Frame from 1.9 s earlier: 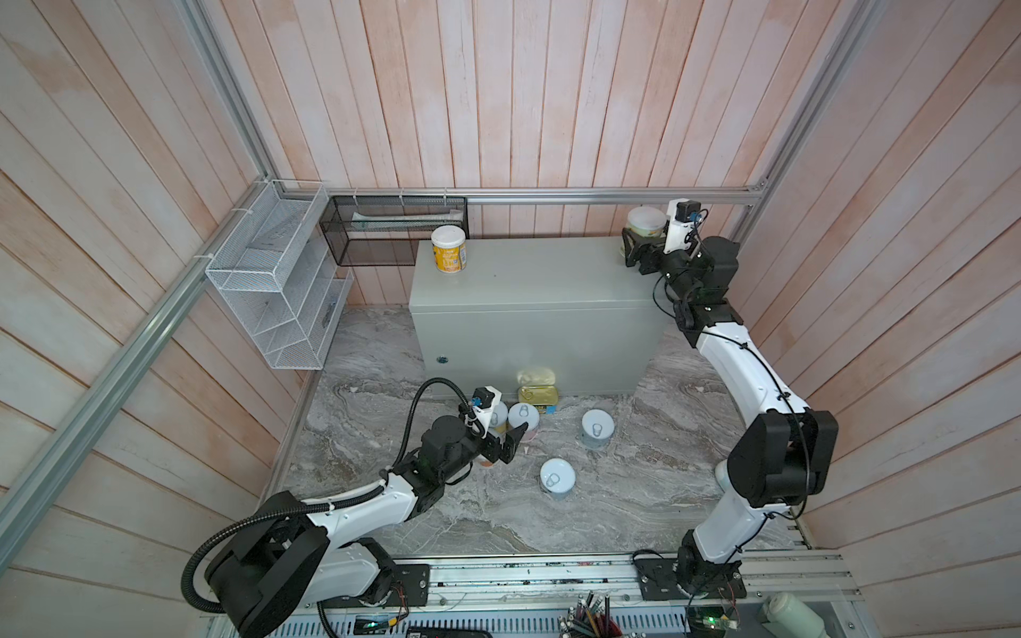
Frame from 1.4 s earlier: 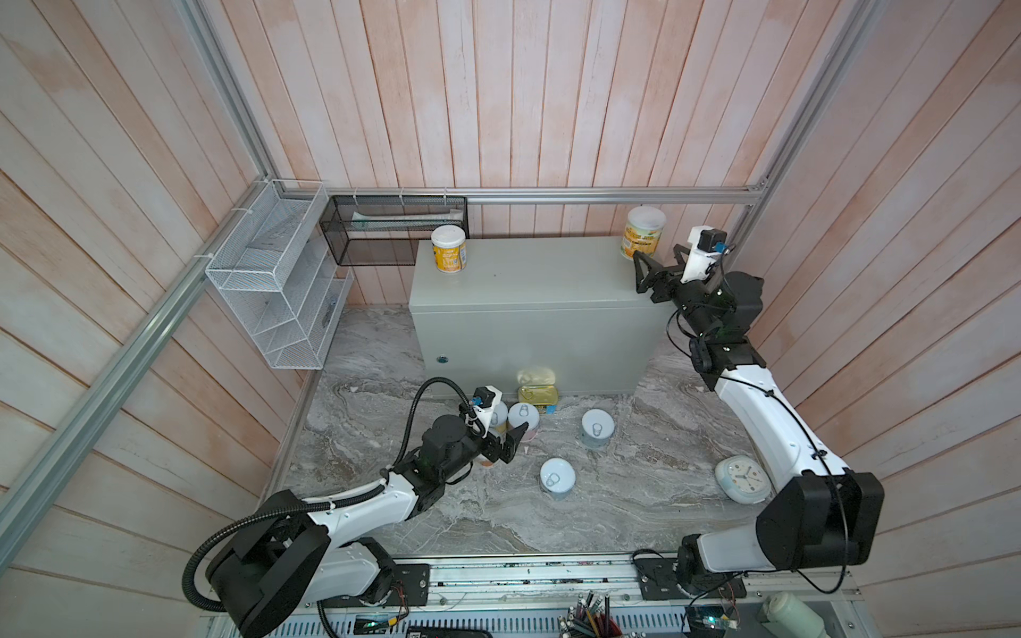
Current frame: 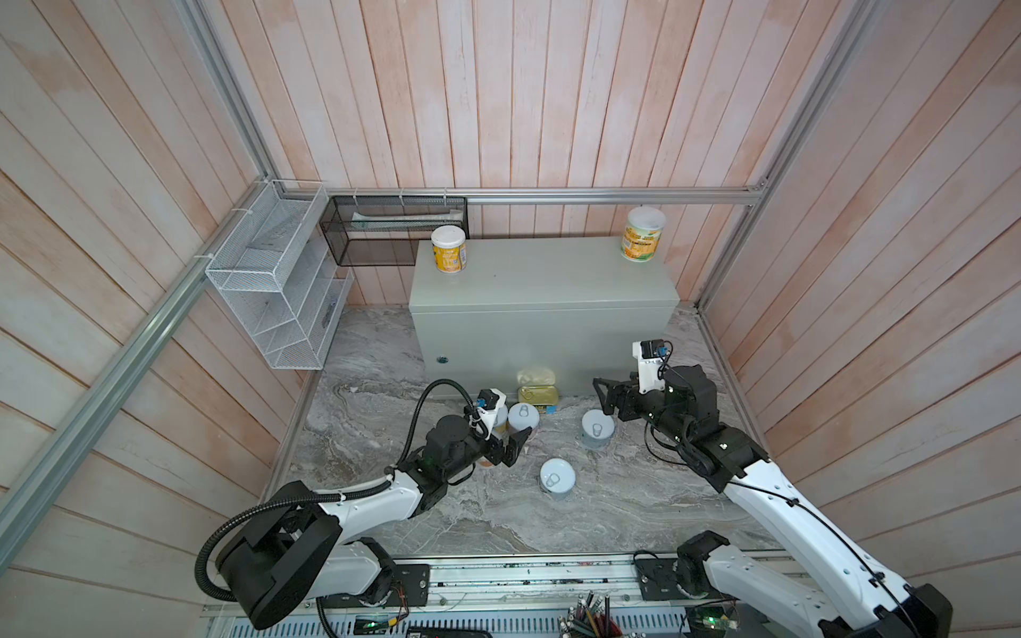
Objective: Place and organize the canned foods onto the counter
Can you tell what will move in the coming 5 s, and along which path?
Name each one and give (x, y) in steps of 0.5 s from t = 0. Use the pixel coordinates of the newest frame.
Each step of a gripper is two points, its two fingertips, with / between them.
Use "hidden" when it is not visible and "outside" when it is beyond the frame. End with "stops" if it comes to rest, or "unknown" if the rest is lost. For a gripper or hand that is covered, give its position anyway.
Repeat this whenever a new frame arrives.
light blue can: (597, 429) (597, 429) (597, 429) (597, 429) (597, 429) (597, 429) (597, 429) (594, 428) (586, 415) (574, 407) (558, 405)
robot's right gripper: (596, 381)/(630, 375) (591, 406)/(623, 407) (587, 411)/(620, 412) (584, 415)/(617, 416) (585, 414)/(618, 414) (584, 416)/(617, 416) (581, 423)/(611, 422) (581, 421)/(607, 420) (574, 414)/(599, 412) (563, 402)/(587, 398) (544, 407)/(565, 399)

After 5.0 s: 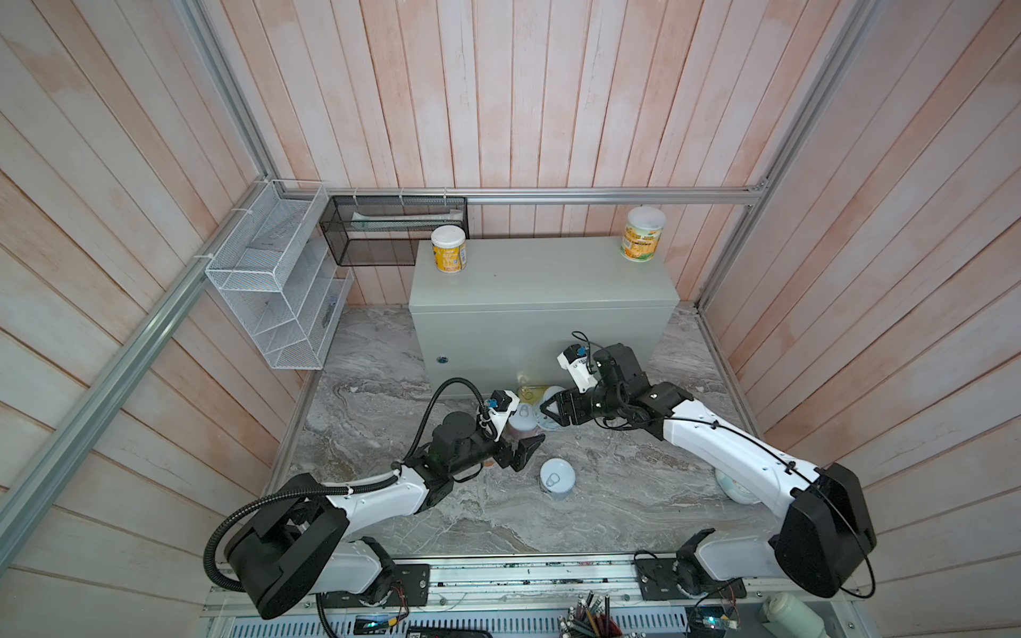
light blue can: (557, 405) (541, 414) (530, 421) (525, 424) (525, 424) (525, 424) (525, 424) (525, 424) (522, 424) (518, 423) (526, 391)
robot's left gripper: (516, 411)/(544, 438) (518, 412)/(545, 440) (519, 412)/(546, 441) (520, 413)/(546, 442) (525, 419)/(544, 442) (525, 419)/(544, 442) (525, 420)/(544, 442) (522, 419)/(542, 440) (518, 420)/(539, 439) (511, 415)/(534, 434) (518, 382)/(544, 400)
robot's right gripper: (543, 407)/(564, 399) (527, 420)/(546, 408) (523, 427)/(539, 414) (520, 431)/(535, 418) (520, 430)/(534, 418) (520, 431)/(533, 418) (519, 430)/(534, 417) (521, 431)/(538, 416) (545, 422)/(562, 411) (567, 418)/(585, 410) (575, 408)/(592, 400)

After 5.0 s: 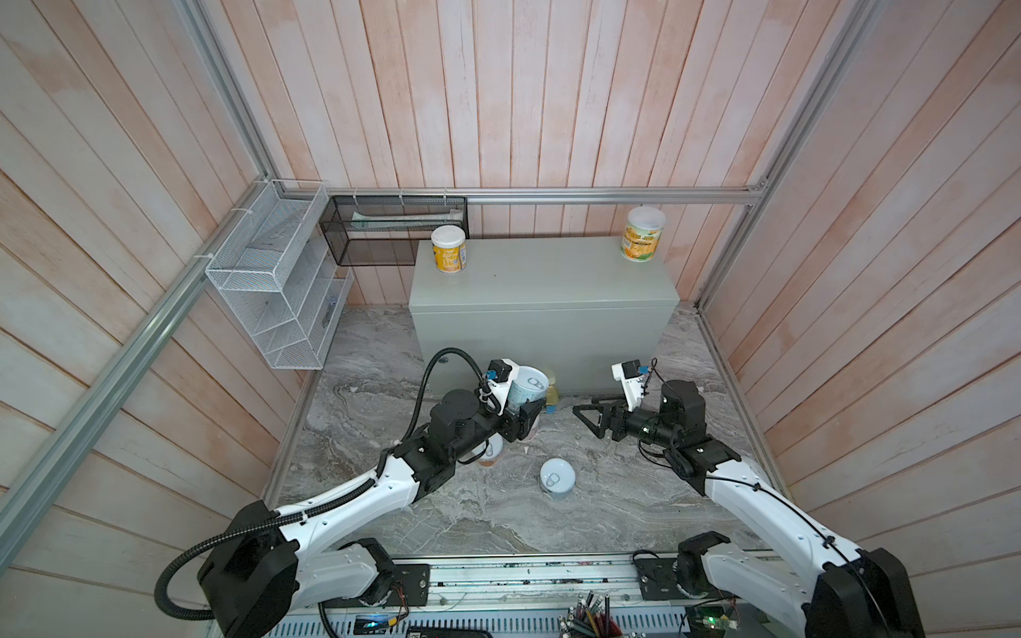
light blue can: (526, 391) (515, 373) (488, 332) (466, 301) (449, 276) (441, 274) stops
robot's left gripper: (518, 382)/(544, 400) (504, 366)/(534, 382) (479, 331)/(514, 341) (442, 285)/(480, 291) (428, 270)/(464, 273) (424, 273)/(458, 274) (421, 268)/(462, 270) (420, 266)/(465, 268) (421, 265)/(465, 267) (410, 275)/(455, 276) (394, 294)/(442, 293)
robot's right gripper: (575, 408)/(592, 400) (582, 408)/(597, 395) (589, 417)/(604, 402) (590, 421)/(607, 404) (590, 424)/(606, 407) (589, 427)/(604, 404) (586, 425)/(600, 404) (584, 425)/(599, 405) (584, 425)/(599, 405) (584, 415)/(602, 399) (590, 411)/(609, 396)

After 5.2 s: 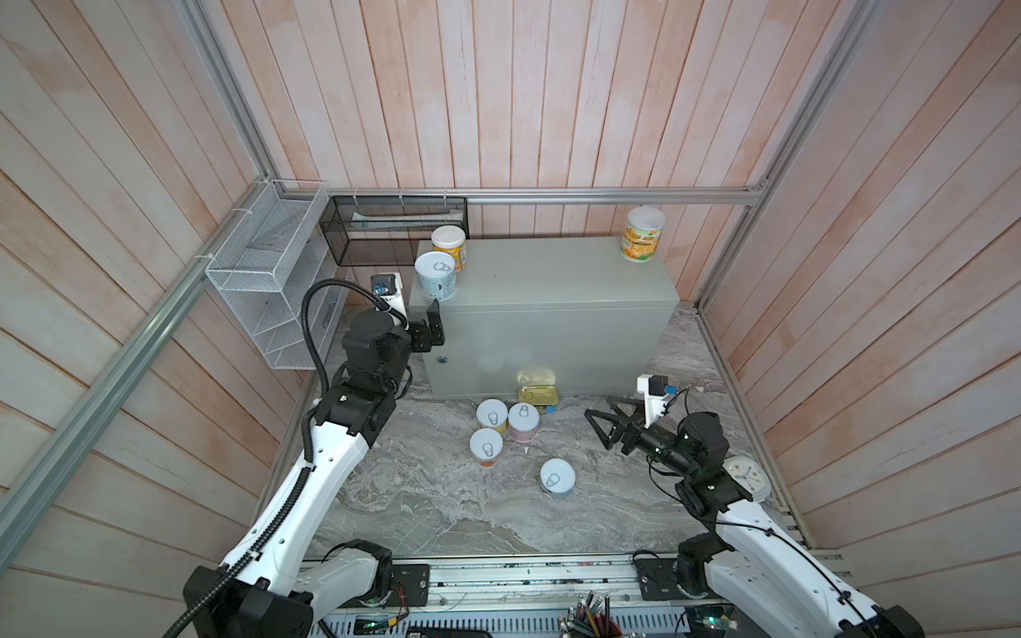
robot's left gripper: (389, 305)/(437, 304) (406, 355)/(450, 359) (439, 397)/(476, 406) (503, 437)/(535, 456) (536, 462)/(565, 483) (546, 462)/(575, 483) (552, 462)/(578, 482) (552, 455)/(578, 473) stops
robot's right gripper: (588, 412)/(608, 399) (581, 403)/(601, 397) (562, 409)/(584, 401) (570, 398)/(595, 389) (585, 425)/(611, 416) stops

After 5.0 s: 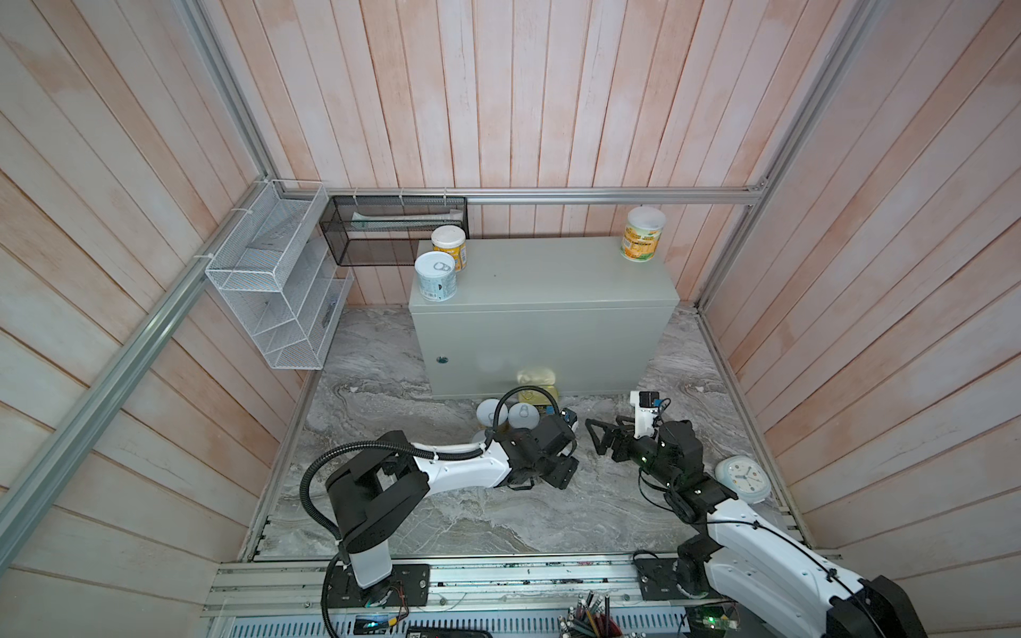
light blue can: hidden hidden hidden (534, 405) (537, 404) (542, 404) (548, 405) (555, 407) (560, 409) stops
robot's left gripper: (548, 453)/(573, 469) (529, 429)/(555, 441) (526, 407)/(551, 418) (523, 391)/(548, 399) (525, 389)/(550, 396) (531, 389)/(554, 395) (536, 393)/(559, 398) (544, 394)/(566, 399) (552, 398)/(573, 404) stops
robot's right gripper: (589, 420)/(616, 417) (587, 414)/(614, 410) (593, 401)/(623, 394) (591, 404)/(621, 394) (573, 417)/(602, 400) (563, 424)/(590, 402) (550, 423)/(576, 396) (541, 422)/(567, 394) (540, 417)/(566, 389) (540, 416)/(562, 392) (541, 417)/(560, 395)

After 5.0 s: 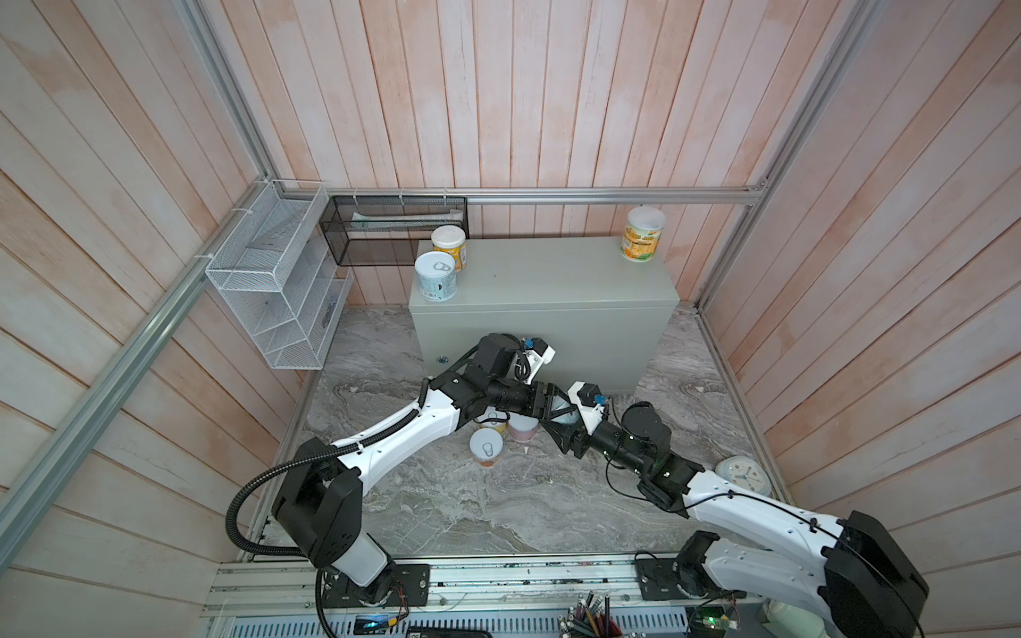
light blue can: (563, 410) (565, 408) (570, 407) (581, 407) (589, 404) (598, 402) (624, 357) (649, 313) (675, 268) (664, 265) (656, 265)
robot's left gripper: (555, 405)/(575, 408) (548, 407)/(575, 410) (541, 404)/(567, 407) (535, 394)/(562, 398) (523, 397)/(551, 401) (508, 404)/(538, 412) (501, 401)/(532, 412) (502, 403)/(531, 421) (496, 410)/(525, 430) stops
robot's right gripper: (541, 417)/(560, 395) (547, 414)/(568, 394) (551, 412)/(573, 395) (560, 409)/(583, 393) (576, 407)/(600, 394) (579, 402)/(604, 389) (592, 381)/(618, 367) (625, 311)/(654, 301) (652, 264)/(681, 258) (646, 256)/(672, 252) (637, 257)/(662, 252)

